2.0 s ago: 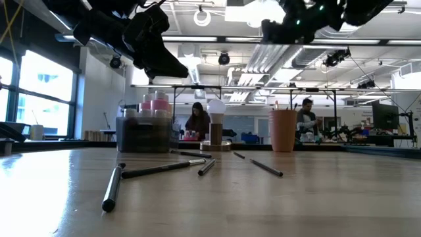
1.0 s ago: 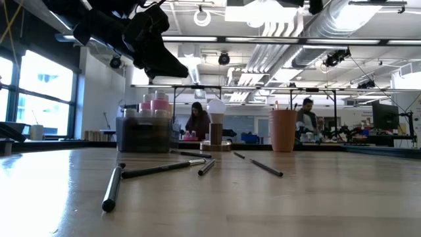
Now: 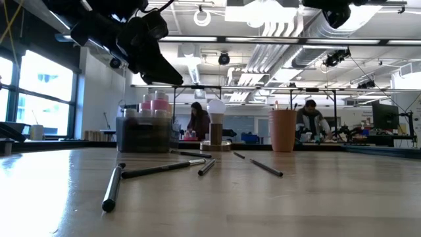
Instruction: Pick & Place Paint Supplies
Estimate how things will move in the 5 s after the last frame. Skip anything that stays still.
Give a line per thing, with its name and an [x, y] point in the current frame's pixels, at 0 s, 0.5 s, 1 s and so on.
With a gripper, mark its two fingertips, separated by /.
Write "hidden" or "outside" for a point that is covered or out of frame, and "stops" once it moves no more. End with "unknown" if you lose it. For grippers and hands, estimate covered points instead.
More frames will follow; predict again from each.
robot's left gripper: [183, 83]/[182, 79] [184, 82]/[183, 78] [184, 81]/[183, 78] [183, 81]/[183, 76] [183, 81]/[183, 77] [183, 81]/[183, 77] [189, 68]/[192, 64] [193, 76]/[194, 74] [201, 99]/[199, 100] [207, 126]/[203, 128] [199, 139]/[193, 141]
robot's right gripper: [304, 4]/[304, 4] [330, 4]/[330, 4] [337, 9]/[337, 9] [339, 8]/[339, 8] [339, 9]/[339, 9] [339, 9]/[339, 9] [339, 9]/[339, 9] [339, 10]/[339, 10] [339, 14]/[339, 14] stops

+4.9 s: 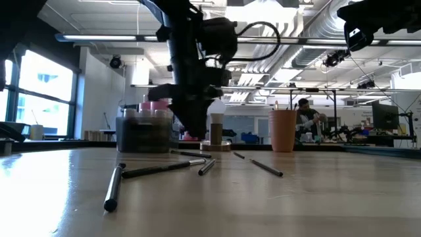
black paintbrush with silver ferrule: [191, 154] [191, 154] [200, 153] [204, 153] [205, 153] [205, 153] [206, 153] [216, 155] [226, 157] [228, 158] [229, 158]
thin dark pencil: [239, 155] [239, 155] [239, 155] [239, 155] [239, 155] [239, 155] [239, 155] [241, 155] [253, 155] [260, 155] [264, 155]
black sharpened pencil: [266, 168] [266, 168] [266, 168] [266, 168] [266, 168] [266, 168] [266, 168] [266, 168] [266, 168] [255, 168] [252, 169]
robot's left gripper: [202, 136]/[196, 138] [198, 152]/[192, 154] [204, 155]/[199, 156] [209, 142]/[209, 142] [205, 140]/[204, 140] [201, 147]/[196, 150] [200, 153]/[194, 155] [198, 157]/[197, 158] [207, 161]/[206, 162] [210, 162]/[208, 162] [214, 160]/[209, 162]
robot's right gripper: [339, 15]/[339, 15] [338, 17]/[338, 17] [339, 16]/[339, 17] [338, 16]/[338, 17] [339, 16]/[339, 16] [339, 19]/[339, 19] [338, 22]/[338, 22] stops

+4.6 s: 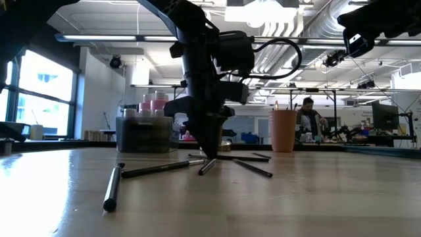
robot's left gripper: [210, 162]/[209, 162] [215, 156]/[209, 158] [233, 120]/[229, 123] [199, 140]/[195, 139] [192, 151]/[192, 151] [206, 132]/[206, 132] [203, 130]/[203, 130] [203, 128]/[203, 128] [202, 128]/[202, 128] stops
robot's right gripper: [339, 22]/[339, 22] [340, 26]/[340, 26] [340, 26]/[340, 26] [340, 27]/[340, 27] [341, 32]/[341, 32] [340, 32]/[340, 32] [339, 38]/[339, 38] stops

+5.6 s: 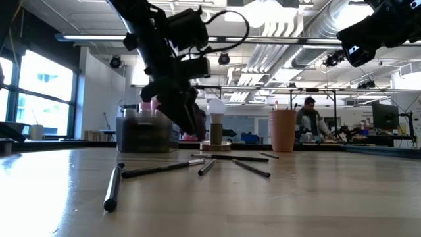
robot's left gripper: [196, 133]/[192, 135] [194, 145]/[191, 147] [196, 159]/[192, 161] [189, 162]/[185, 165] [187, 164]/[184, 165] [185, 165]/[184, 165] [190, 163]/[189, 164] [199, 160]/[198, 160] [199, 160]/[198, 160] [189, 158]/[187, 158] [197, 145]/[196, 145]

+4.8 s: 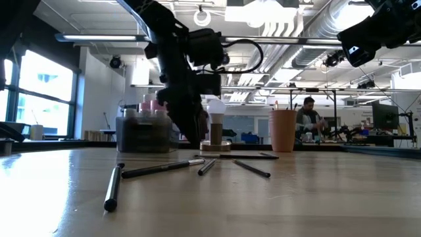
black paintbrush with silver ferrule: [237, 157] [237, 157] [237, 157] [237, 157] [237, 157] [236, 157] [237, 157] [237, 157] [244, 130] [251, 104] [253, 99]
robot's left gripper: [197, 146]/[195, 146] [195, 148]/[193, 147] [198, 154]/[196, 154] [195, 160]/[194, 160] [194, 161]/[193, 161] [192, 161]/[192, 161] [192, 161]/[192, 161] [193, 161]/[193, 161] [214, 126]/[214, 126] [225, 101]/[225, 101] [226, 94]/[226, 94]
robot's right gripper: [339, 39]/[339, 39] [339, 39]/[339, 39] [339, 39]/[339, 39] [339, 40]/[339, 40] [339, 40]/[339, 40] [339, 40]/[339, 40] [339, 40]/[339, 40] [339, 40]/[339, 40] [339, 40]/[339, 40] [334, 33]/[334, 33] [307, 59]/[307, 59]

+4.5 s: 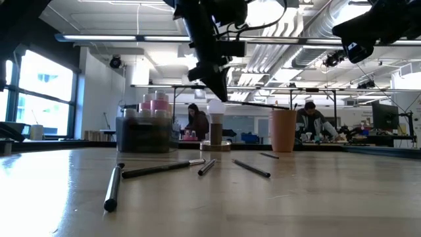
black paintbrush with silver ferrule: [251, 104] [253, 99] [255, 94] [257, 93] [262, 92] [268, 91] [275, 90] [284, 92] [294, 95] [300, 98] [299, 100]
robot's left gripper: [225, 101]/[225, 101] [226, 94]/[226, 94] [231, 89]/[231, 89] [231, 88]/[231, 88] [228, 91]/[228, 91] [238, 84]/[238, 84] [246, 77]/[246, 77] [261, 86]/[261, 86] [265, 85]/[265, 85] stops
robot's right gripper: [334, 33]/[334, 33] [307, 59]/[307, 59] [282, 62]/[282, 62] [268, 79]/[269, 77] [279, 70]/[280, 66] [288, 77]/[287, 80] [294, 68]/[291, 77] [292, 83]/[288, 97] [278, 86]/[275, 98] [271, 91]/[270, 94] [271, 93]/[271, 93]

